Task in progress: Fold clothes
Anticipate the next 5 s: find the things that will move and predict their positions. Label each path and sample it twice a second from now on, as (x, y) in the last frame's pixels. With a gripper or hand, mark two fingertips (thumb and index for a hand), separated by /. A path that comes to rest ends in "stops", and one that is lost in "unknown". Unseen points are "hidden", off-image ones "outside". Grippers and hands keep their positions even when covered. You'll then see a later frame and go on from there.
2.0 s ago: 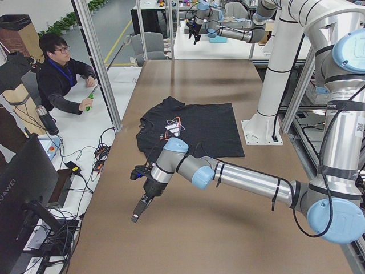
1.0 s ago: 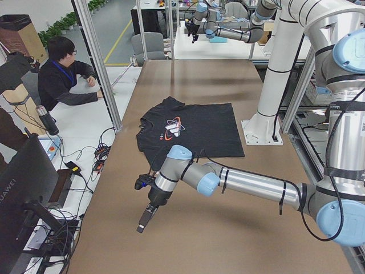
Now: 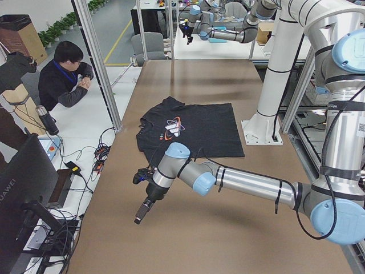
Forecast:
left gripper: (135, 222)/(139, 224) (130, 202)/(133, 203) (126, 183)/(129, 185) (128, 179)/(131, 180) (131, 175)/(134, 176) (132, 170)/(135, 172) (132, 168)/(136, 170) (132, 167)/(135, 169) (132, 167)/(135, 169) (132, 169)/(135, 171) (132, 170)/(135, 172)
right gripper: (187, 45)/(189, 45) (178, 54)/(179, 54) (169, 64)/(171, 64) (169, 77)/(171, 77) (169, 89)/(171, 90) (169, 95)/(171, 96) (169, 97)/(172, 98) (169, 98)/(171, 98) (168, 99)/(170, 99) (165, 100)/(167, 100) (162, 101)/(164, 102)

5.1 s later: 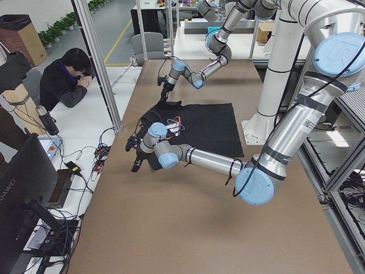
left gripper: (132, 171)/(135, 172) (136, 168)/(139, 170) (140, 165)/(143, 167) (144, 165)/(147, 166) (149, 168)/(152, 170) (153, 171)/(156, 173) (154, 164)/(156, 165) (154, 155)/(156, 156) (156, 142)/(157, 143) (160, 124)/(162, 125) (160, 125)/(162, 126)

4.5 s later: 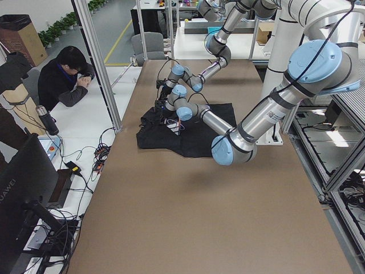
left gripper: (160, 123)/(162, 124) (160, 125)/(162, 127) (160, 128)/(162, 129) (164, 131)/(167, 132) (169, 134)/(171, 136) stops
right gripper: (159, 107)/(160, 107) (159, 107)/(161, 107) (160, 107)/(162, 107) (166, 105)/(168, 106) (172, 103)/(174, 104) (175, 107)/(176, 108) (176, 110)/(178, 111) stops

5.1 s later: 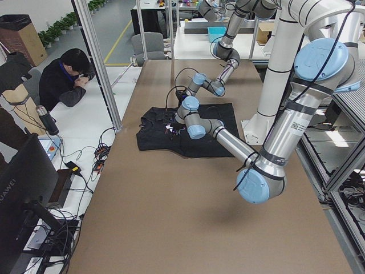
left gripper: (171, 136)/(173, 138) (171, 136)/(173, 138) (171, 136)/(173, 138) (171, 136)/(173, 138) (173, 135)/(176, 137) (180, 137)/(182, 139) (192, 141)/(194, 144) (203, 145)/(205, 147) (213, 147)/(215, 150) (217, 148)/(218, 150) (217, 147)/(218, 150)
right gripper: (177, 110)/(179, 110) (178, 109)/(180, 110) (179, 108)/(180, 109) (181, 106)/(183, 106) (180, 101)/(184, 103) (184, 97)/(189, 98) (195, 91)/(198, 92) (205, 90)/(207, 91) (214, 92)/(216, 93) (222, 97)/(224, 97) (229, 102)/(231, 103)

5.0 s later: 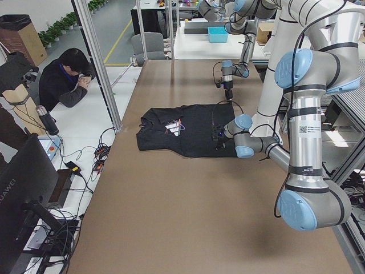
black T-shirt: (191, 130) (191, 130) (191, 130) (191, 130) (191, 130) (191, 130) (191, 130) (191, 129) (192, 128) (199, 126) (208, 123)
left gripper: (217, 147)/(218, 150) (219, 148)/(221, 151) (222, 149)/(224, 152) (226, 150)/(227, 153) (236, 152)/(238, 155) (242, 155)/(244, 157) (242, 158)/(244, 159) (242, 150)/(243, 151) (241, 139)/(242, 141) (245, 131)/(246, 133) (249, 124)/(251, 126)
right gripper: (229, 102)/(231, 103) (229, 102)/(231, 102) (229, 102)/(231, 102) (229, 102)/(231, 102) (229, 101)/(231, 101) (229, 101)/(230, 101) (228, 101)/(230, 101) (227, 98)/(228, 98) (225, 95)/(227, 95) (228, 86)/(229, 86) (231, 77)/(232, 77)

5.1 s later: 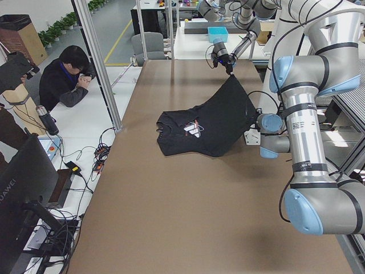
black T-shirt: (210, 123) (214, 123) (208, 123) (200, 124) (195, 125) (195, 126) (194, 127) (194, 127) (194, 129) (194, 131) (193, 132)
left gripper: (250, 122)/(252, 124) (249, 120)/(251, 121) (231, 125)/(233, 126) (210, 131)/(212, 133) (193, 138)/(194, 140) (180, 146)/(182, 148) (177, 149)/(178, 150) stops
right gripper: (232, 75)/(233, 74) (227, 76)/(228, 75) (217, 77)/(219, 77) (206, 78)/(208, 78) (195, 81)/(197, 82) (185, 88)/(187, 88) (182, 90)/(183, 90) (180, 91)/(182, 91) (181, 92)/(184, 93) (183, 94)/(186, 95) (184, 95)/(187, 96)
hand on the left: (83, 79)/(87, 81) (86, 77)/(90, 78) (88, 78)/(92, 78) (90, 79)/(95, 80) (82, 78)/(87, 79) (60, 75)/(67, 75) (43, 75)/(50, 76) (27, 76)/(34, 77) (31, 73)/(37, 76) (37, 69)/(45, 73) (42, 66)/(50, 71)
hand on the right: (83, 79)/(87, 83) (86, 77)/(89, 81) (87, 77)/(91, 81) (88, 78)/(93, 81) (89, 78)/(95, 81) outside outside outside outside outside (47, 74)/(50, 77)

